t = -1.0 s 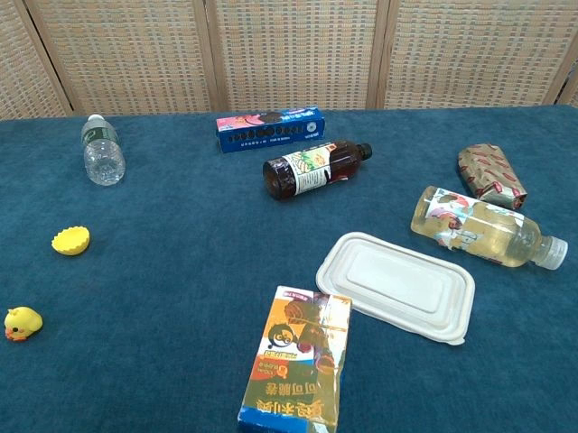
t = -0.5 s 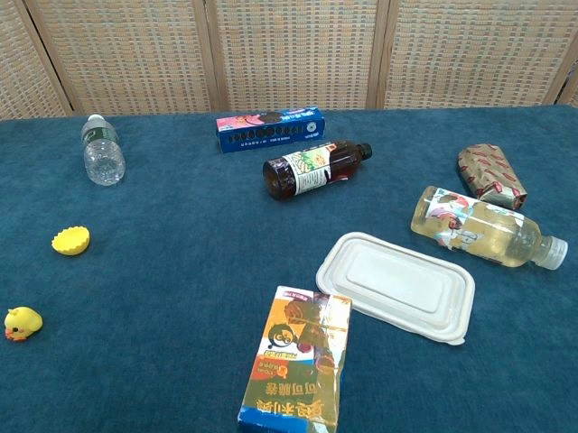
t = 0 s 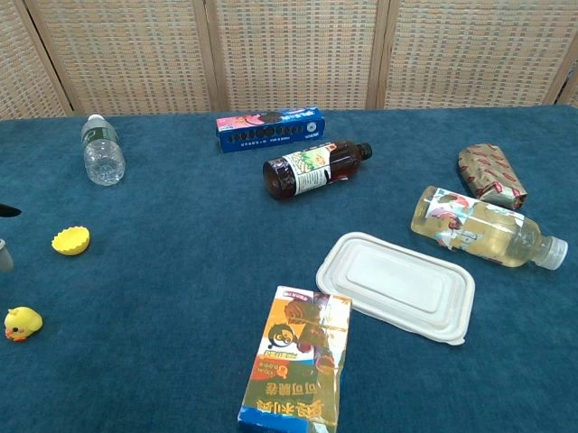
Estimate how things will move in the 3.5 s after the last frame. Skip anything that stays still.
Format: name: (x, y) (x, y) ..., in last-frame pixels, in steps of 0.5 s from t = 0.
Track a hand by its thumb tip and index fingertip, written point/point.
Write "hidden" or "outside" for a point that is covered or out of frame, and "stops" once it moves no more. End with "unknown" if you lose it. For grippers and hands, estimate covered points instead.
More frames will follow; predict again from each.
yellow toy duck: (23, 323) (23, 323) (22, 323) (23, 313) (37, 254) (58, 211) (65, 231) (70, 236)
robot hand: (0, 312)/(7, 269) (0, 330)/(29, 289) (1, 339)/(29, 304) (10, 326)/(28, 298) (26, 266)/(40, 240) (49, 222)/(58, 200) (55, 240)/(63, 219) (56, 242)/(73, 188)

